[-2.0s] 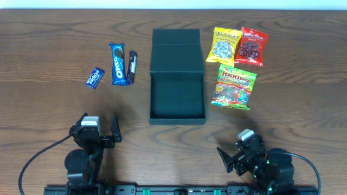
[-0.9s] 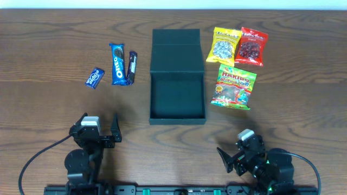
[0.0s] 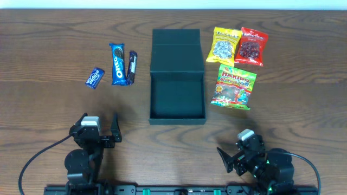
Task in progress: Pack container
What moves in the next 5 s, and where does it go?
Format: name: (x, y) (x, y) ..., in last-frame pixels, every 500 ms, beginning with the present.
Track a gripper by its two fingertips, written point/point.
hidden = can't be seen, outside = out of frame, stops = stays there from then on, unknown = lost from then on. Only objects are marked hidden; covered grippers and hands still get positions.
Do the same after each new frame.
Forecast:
green Haribo gummy bag: (234, 87) (234, 87) (234, 87) (234, 87) (234, 87) (234, 87) (234, 87) (233, 89) (228, 89) (201, 78) (178, 83)
right gripper: (217, 148)/(240, 135) (217, 148)/(240, 135) (217, 147)/(240, 135) (219, 132)/(242, 127) (219, 117)/(242, 116) (221, 107)/(236, 99) (224, 97)/(229, 82) (225, 96)/(228, 81) (222, 95)/(224, 82) (203, 88)/(205, 77) (181, 91)/(183, 82)

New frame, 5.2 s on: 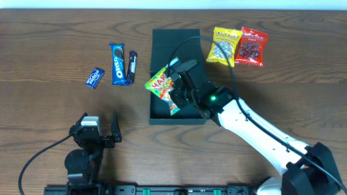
green Haribo gummy bag: (169, 87) (173, 96) (176, 100) (176, 100) (176, 100) (177, 102) stops
right gripper: (171, 94)/(173, 86) (174, 104)/(180, 100) (173, 106)/(185, 112) (172, 94)/(178, 100) (170, 94)/(175, 99) (170, 96)/(175, 101) (172, 97)/(178, 104) (180, 99)/(186, 107) (182, 99)/(188, 107) (191, 97)/(197, 106) (191, 103)/(200, 110)

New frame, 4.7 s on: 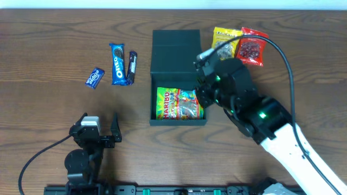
left gripper: (86, 113)/(116, 113) (90, 113)/(119, 113) (101, 112)/(126, 114) (89, 93)/(118, 92) (84, 56)/(113, 54) (91, 49)/(118, 47) (95, 49)/(121, 48) (100, 54)/(121, 53) (106, 56)/(124, 55) (110, 56)/(124, 56) (114, 56)/(126, 57)
right gripper: (197, 95)/(204, 106) (186, 109)/(198, 113) (181, 112)/(193, 114) (177, 101)/(190, 105) (180, 94)/(191, 100) (181, 94)/(192, 101) (181, 96)/(192, 102) (182, 97)/(193, 103) (184, 96)/(195, 102) (192, 93)/(204, 98) (219, 86)/(240, 86)

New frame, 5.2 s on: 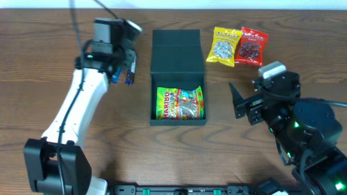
blue Oreo pack: (119, 61) (165, 84) (176, 85) stops
red candy bag: (251, 47) (251, 47) (251, 47) (251, 47) (251, 47) (251, 47) (251, 47) (252, 47) (254, 47) (256, 47) (258, 53)
left gripper: (116, 55)/(127, 57) (162, 80)/(164, 91) (169, 80)/(170, 92) (153, 64)/(164, 74) (135, 47)/(157, 56) (117, 38)/(147, 43) (100, 39)/(132, 41) (89, 41)/(123, 40) stops
right gripper: (229, 83)/(255, 81) (232, 87)/(256, 84) (232, 87)/(256, 84) (228, 76)/(251, 71) (223, 63)/(246, 58) (225, 55)/(244, 47) (236, 53)/(247, 40) (244, 52)/(250, 36) (248, 52)/(253, 37) (251, 52)/(256, 39) (252, 51)/(257, 36)

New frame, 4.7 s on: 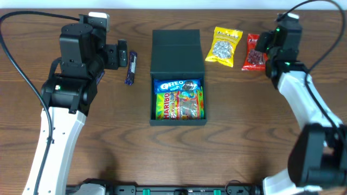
red candy bag: (258, 53) (258, 53) (258, 53) (258, 51) (250, 48) (226, 57) (195, 81) (189, 95) (191, 100) stops
left gripper: (89, 41)/(123, 40) (89, 41)/(123, 40) (89, 41)/(123, 40) (89, 41)/(123, 40) (90, 44)/(123, 44) (86, 48)/(121, 48) (77, 50)/(115, 50) (72, 54)/(112, 54) stops
right gripper: (257, 48)/(261, 35) (249, 54)/(254, 37) (247, 61)/(253, 45) (250, 59)/(253, 47) (246, 57)/(249, 46) (224, 66)/(227, 54) (193, 88)/(194, 77) (183, 101)/(183, 89) (185, 104)/(184, 90) (186, 102)/(185, 88) (182, 106)/(180, 93)

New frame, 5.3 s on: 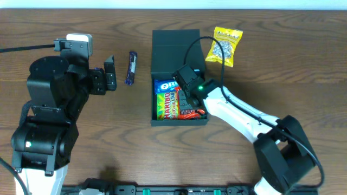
yellow candy bag: (224, 47) (224, 47) (224, 47) (224, 47) (222, 44) (222, 47) (222, 49) (222, 47) (223, 46) (215, 50) (194, 58)
right gripper: (182, 107)/(179, 94) (207, 66)/(213, 50) (216, 53)/(222, 37) (216, 50)/(222, 34) (214, 49)/(219, 34) (218, 47)/(222, 31) (220, 46)/(225, 30) (216, 51)/(220, 37) (214, 54)/(217, 42) (208, 57)/(209, 45) (190, 65)/(191, 53)

